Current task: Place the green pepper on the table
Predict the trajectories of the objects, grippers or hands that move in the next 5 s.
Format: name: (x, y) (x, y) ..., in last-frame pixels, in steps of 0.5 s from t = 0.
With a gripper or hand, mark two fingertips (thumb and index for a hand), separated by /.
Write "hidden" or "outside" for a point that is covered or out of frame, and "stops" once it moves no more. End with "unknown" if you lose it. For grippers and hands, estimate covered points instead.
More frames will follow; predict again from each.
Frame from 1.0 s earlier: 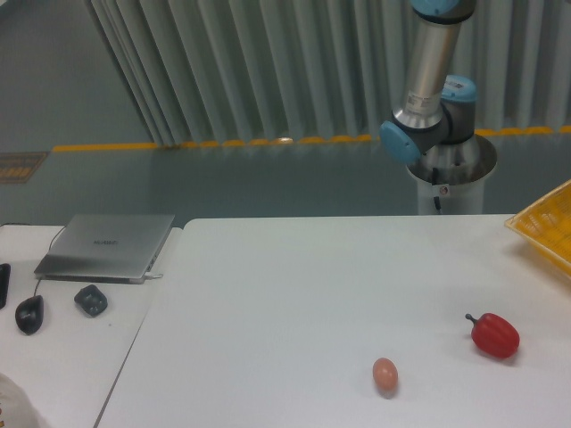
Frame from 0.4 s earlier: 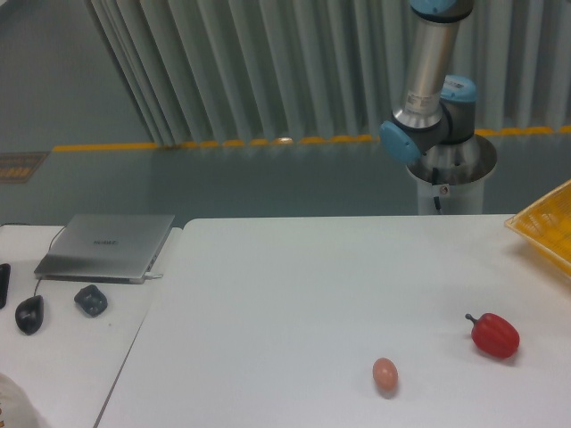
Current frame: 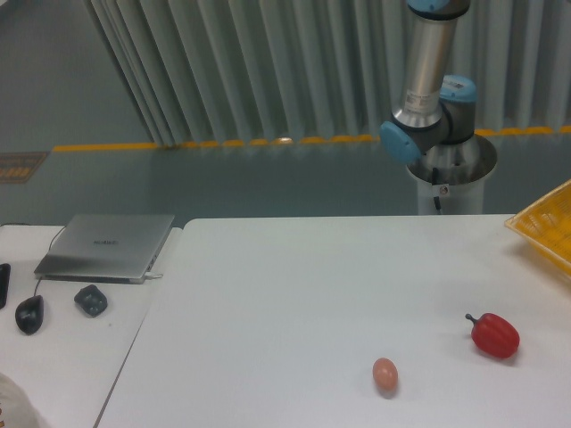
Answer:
human hand: outside outside (2, 298)/(12, 288) (12, 306)/(21, 295) stops

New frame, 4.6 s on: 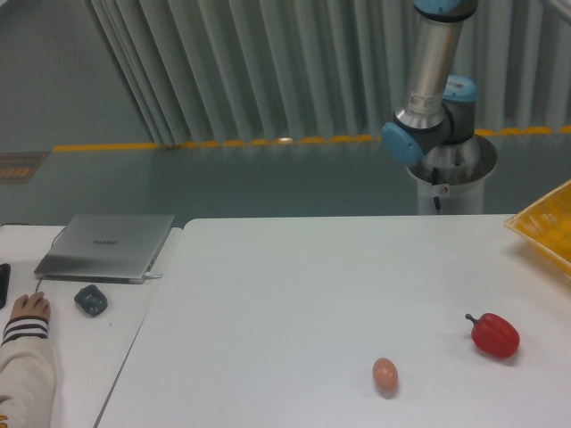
green pepper: hidden hidden hidden hidden hidden (544, 265) (530, 296) (542, 310) (565, 314) stops
gripper: outside outside outside outside outside (552, 266)/(526, 267) (537, 298)/(513, 298) (552, 296)/(499, 296) outside/(522, 284) outside/(551, 255) outside

